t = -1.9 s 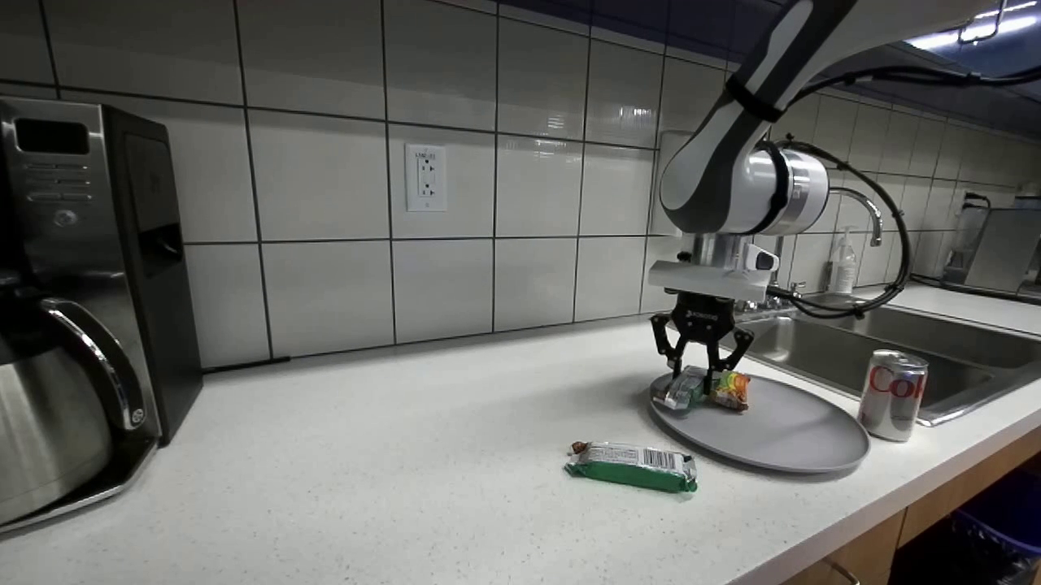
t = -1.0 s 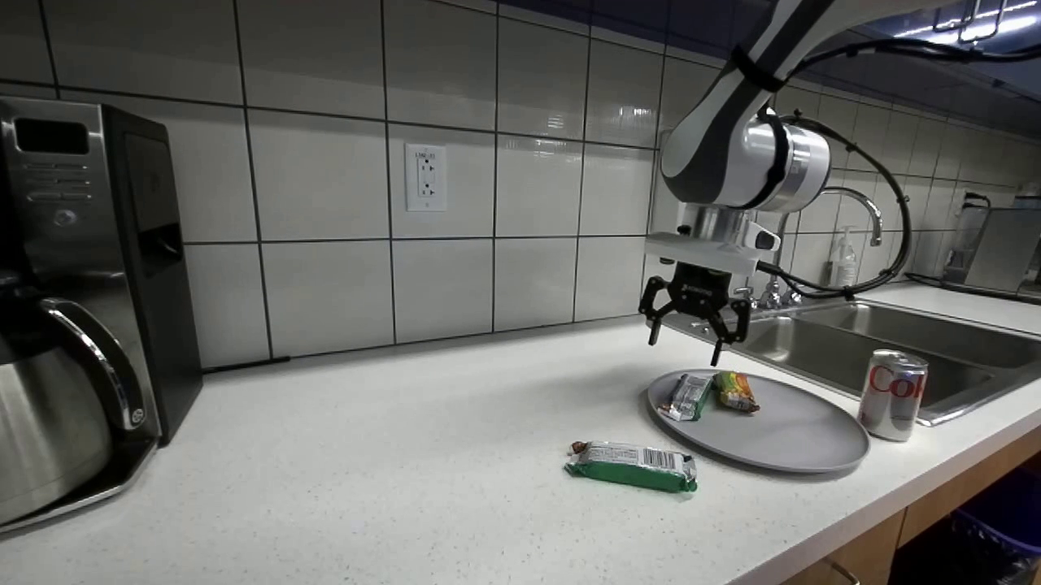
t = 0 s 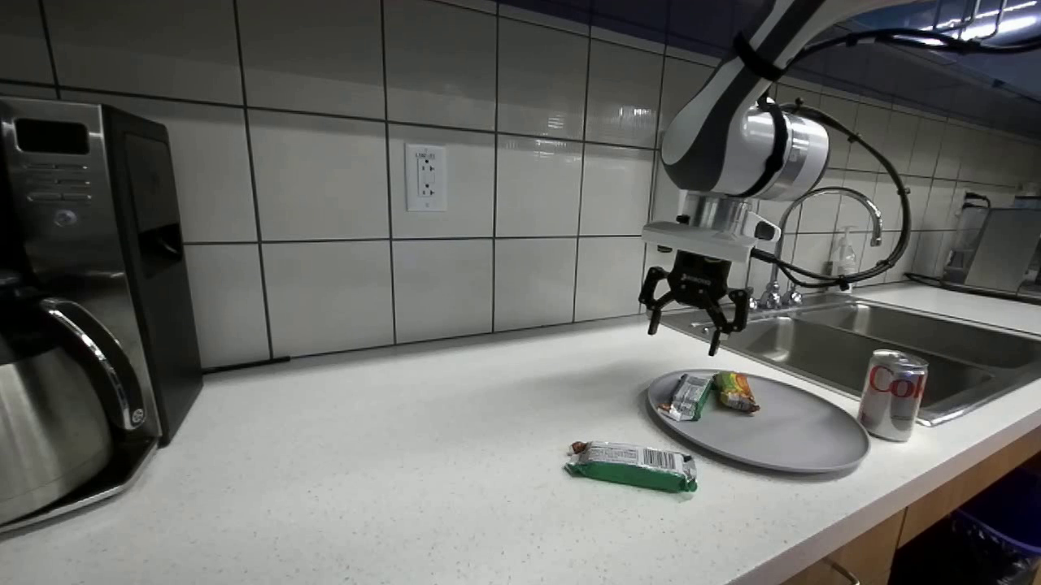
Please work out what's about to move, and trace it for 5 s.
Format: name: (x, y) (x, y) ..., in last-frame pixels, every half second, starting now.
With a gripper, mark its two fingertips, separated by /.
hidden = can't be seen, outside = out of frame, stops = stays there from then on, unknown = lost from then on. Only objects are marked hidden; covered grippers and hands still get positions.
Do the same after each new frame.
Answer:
gripper: (711, 354)/(654, 336) (709, 353)/(652, 335) (700, 345)/(639, 327) (697, 362)/(627, 345) (694, 388)/(618, 370) (686, 405)/(610, 382) (677, 415)/(605, 386) (680, 434)/(612, 402) stops

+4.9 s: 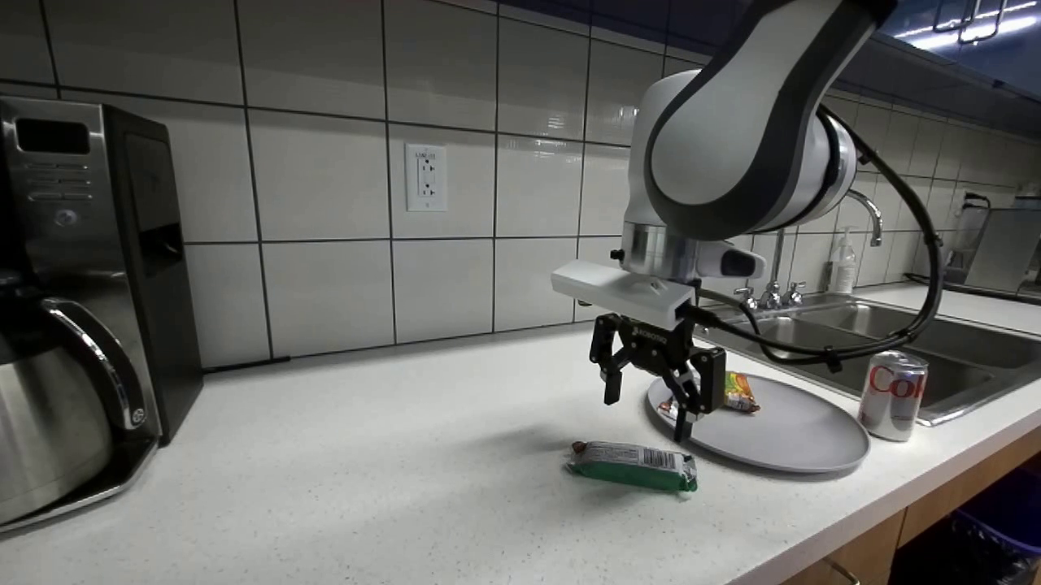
green and silver snack bar: (631, 466) (631, 466) (631, 466) (631, 466) (631, 466) (631, 467) (633, 470) (636, 452) (656, 429) (702, 425) (738, 423)
gripper: (680, 436)/(612, 404) (669, 447)/(606, 410) (668, 463)/(613, 421) (665, 484)/(617, 437) (663, 488)/(618, 439) (653, 486)/(624, 454) (646, 482)/(627, 462) (646, 464)/(627, 445) (669, 441)/(649, 423) (710, 436)/(689, 418) (759, 433)/(737, 417)

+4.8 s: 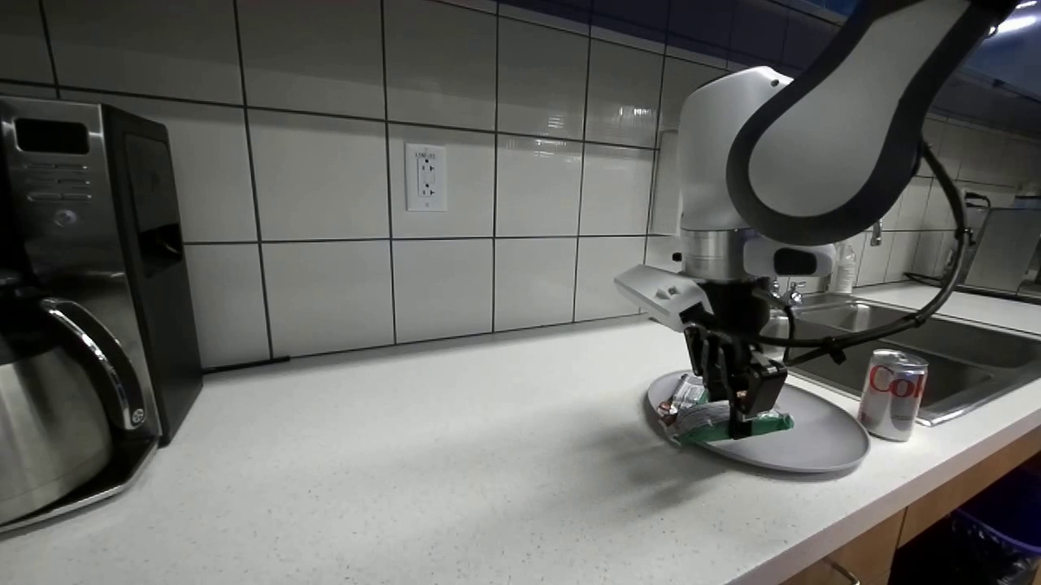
green and silver snack bar: (730, 422) (751, 425) (771, 427) (774, 429) (768, 433) stops
gripper: (739, 434)/(718, 418) (777, 431)/(756, 415) (791, 435)/(771, 419) (784, 442)/(766, 426) (780, 445)/(751, 419) (772, 429)/(729, 394) (750, 409)/(693, 378) (742, 414)/(667, 388) (746, 420)/(661, 401) (738, 420)/(655, 408) (752, 426)/(674, 425)

